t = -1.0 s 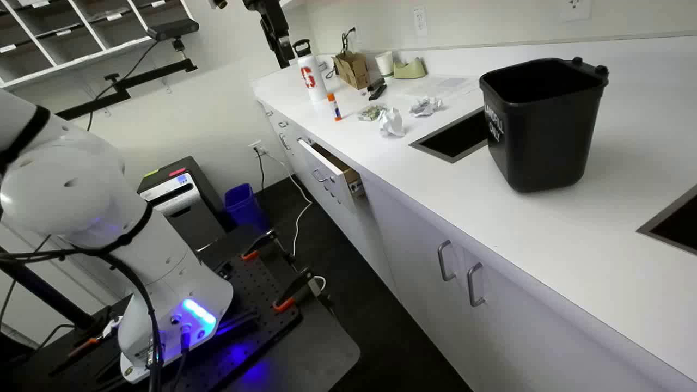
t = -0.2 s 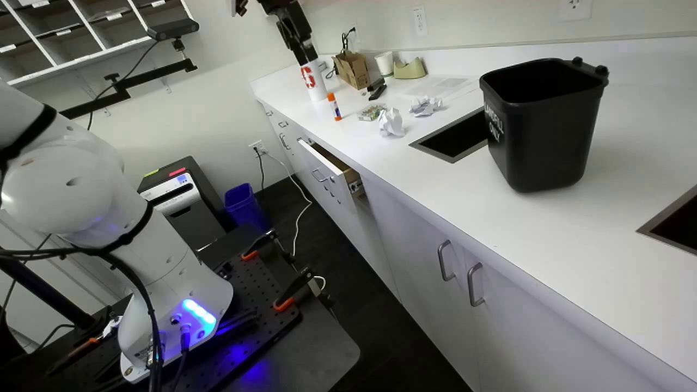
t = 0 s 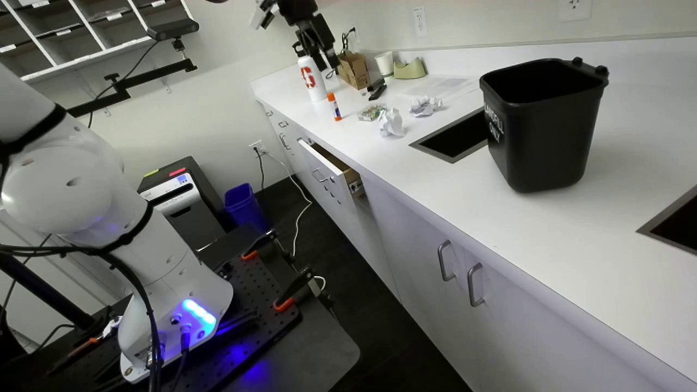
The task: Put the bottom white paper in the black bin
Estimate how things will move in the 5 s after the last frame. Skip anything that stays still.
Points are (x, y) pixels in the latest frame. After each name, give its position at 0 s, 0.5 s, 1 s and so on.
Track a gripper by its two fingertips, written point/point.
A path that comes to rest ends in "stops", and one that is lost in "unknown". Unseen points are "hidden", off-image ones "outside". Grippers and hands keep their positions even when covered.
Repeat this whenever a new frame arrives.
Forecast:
crumpled white paper: (391, 122) (391, 122) (391, 122) (391, 122) (394, 122) (395, 123) (395, 122) (400, 96) (433, 77) (474, 60) (504, 55)
gripper: (337, 67)/(324, 69) (372, 97)/(356, 97) (380, 107)/(364, 106) (387, 111)/(371, 110) (396, 122)/(381, 121) (395, 125)/(388, 124) (394, 124)/(389, 124) (395, 96)/(392, 95) (395, 82)/(393, 82) (449, 60)/(448, 60) (513, 46)/(516, 42)

